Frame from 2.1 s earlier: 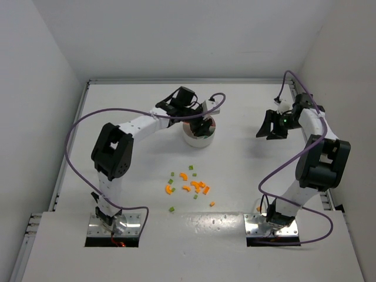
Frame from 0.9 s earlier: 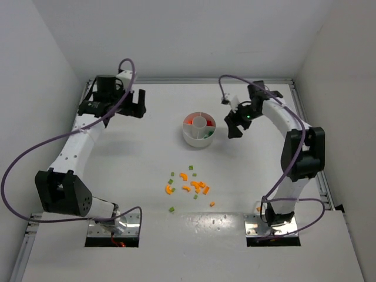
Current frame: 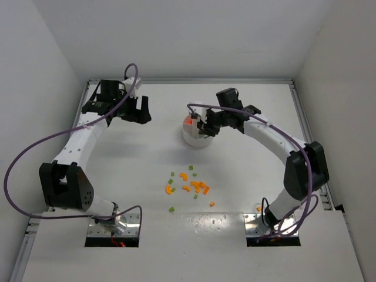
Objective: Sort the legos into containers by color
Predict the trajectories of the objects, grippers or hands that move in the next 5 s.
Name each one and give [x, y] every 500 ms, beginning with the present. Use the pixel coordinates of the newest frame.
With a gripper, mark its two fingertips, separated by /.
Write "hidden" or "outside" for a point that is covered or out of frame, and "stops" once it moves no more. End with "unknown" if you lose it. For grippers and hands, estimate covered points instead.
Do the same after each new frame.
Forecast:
robot's left gripper: [135, 114]/[151, 118] [134, 118]/[150, 123] [132, 121]/[149, 126] [132, 122]/[149, 128] [132, 122]/[148, 128] [133, 123]/[150, 128] [135, 118]/[151, 123] [135, 117]/[151, 122] [135, 116]/[151, 121] [136, 117]/[153, 123] [157, 134]/[171, 144]
robot's right gripper: [199, 132]/[200, 126] [192, 160]/[191, 154] [193, 168]/[193, 159] [193, 170]/[192, 161] [190, 167]/[190, 164] [188, 159]/[188, 156] [183, 135]/[183, 133] [189, 131]/[190, 128] [190, 132]/[191, 124] [210, 119]/[217, 109] [226, 142]/[231, 133]

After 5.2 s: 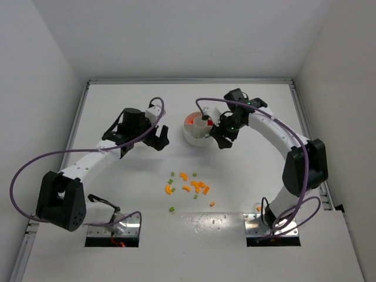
robot's left gripper: [155, 132]/[169, 142] [129, 117]/[147, 121] [128, 119]/[146, 122] [129, 122]/[146, 126] [125, 123]/[142, 127] [124, 124]/[142, 127] [124, 124]/[142, 127] [124, 120]/[142, 123] stops
robot's right gripper: [220, 147]/[224, 137] [198, 160]/[199, 151] [196, 171]/[198, 159] [196, 179]/[196, 169] [194, 174]/[195, 167] [196, 174]/[196, 169] [193, 170]/[193, 169] [180, 140]/[180, 139] [192, 134]/[192, 132] [192, 133]/[195, 127] [191, 134]/[192, 130]

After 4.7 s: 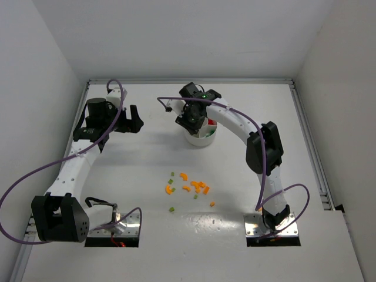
robot's left gripper: [125, 120]/[143, 122] [126, 120]/[143, 122] [120, 120]/[138, 120] [111, 119]/[130, 117] [108, 120]/[126, 117] [109, 120]/[127, 118] [109, 120]/[127, 118] [108, 115]/[126, 113] stops
robot's right gripper: [192, 132]/[195, 127] [190, 153]/[190, 150] [182, 169]/[182, 163] [173, 177]/[175, 167] [171, 176]/[172, 171] [172, 175]/[172, 171] [174, 173]/[174, 171] [176, 146]/[177, 144] [189, 128]/[190, 126] [191, 127]/[194, 122] [190, 128]/[193, 122]

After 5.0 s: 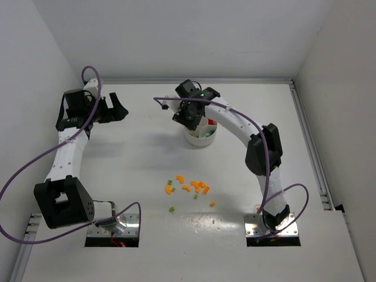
robot's left gripper: [110, 113]/[128, 111] [109, 113]/[126, 111] [100, 114]/[116, 109] [98, 124]/[116, 120] [96, 128]/[115, 125] [94, 129]/[113, 126] [94, 129]/[113, 127] [95, 129]/[113, 127] [96, 129]/[114, 127] stops
robot's right gripper: [190, 128]/[193, 122] [186, 144]/[186, 140] [176, 171]/[176, 162] [176, 179]/[177, 173] [171, 182]/[173, 176] [168, 184]/[170, 177] [170, 182]/[171, 177] [174, 172]/[175, 169] [181, 138]/[182, 135] [191, 126]/[192, 123] [189, 128]/[193, 120]

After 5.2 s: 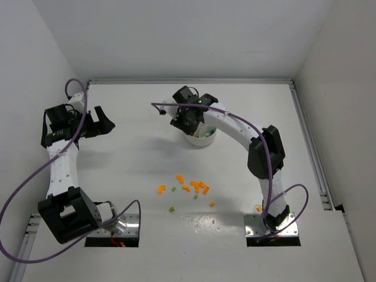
small light green lego: [173, 189] [173, 189] hidden hidden hidden [187, 194] [192, 197] stops
small light green lego: [195, 197] [195, 197] [195, 197] [195, 197] [195, 197] [199, 199] [203, 201] stops
robot's left gripper: [96, 127]/[114, 124] [96, 129]/[115, 128] [100, 132]/[116, 133] [101, 133]/[117, 133] [101, 133]/[117, 133] [100, 133]/[116, 133] [100, 134]/[117, 135] [99, 136]/[115, 136] [98, 138]/[114, 138] [96, 140]/[112, 139] [94, 132]/[110, 131]
robot's right gripper: [187, 133]/[189, 128] [178, 188]/[177, 184] [175, 195]/[173, 190] [174, 193]/[172, 188] [172, 190]/[170, 186] [171, 190]/[169, 186] [184, 202]/[181, 195] [175, 210]/[173, 202] [172, 212]/[170, 206] [172, 206]/[171, 204] [181, 152]/[181, 150]

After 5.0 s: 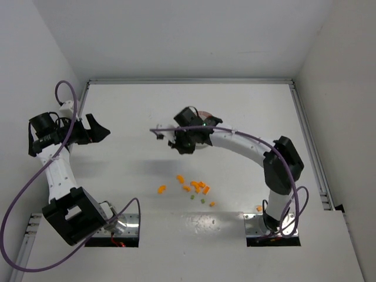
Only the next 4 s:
robot's right gripper: [181, 152]/[181, 150] [186, 132]/[187, 131] [192, 131]/[193, 126] [193, 142]/[193, 139] [195, 190]/[194, 186] [190, 205]/[188, 200] [197, 204]/[194, 200] [195, 200]/[195, 200] [195, 199]/[195, 198]

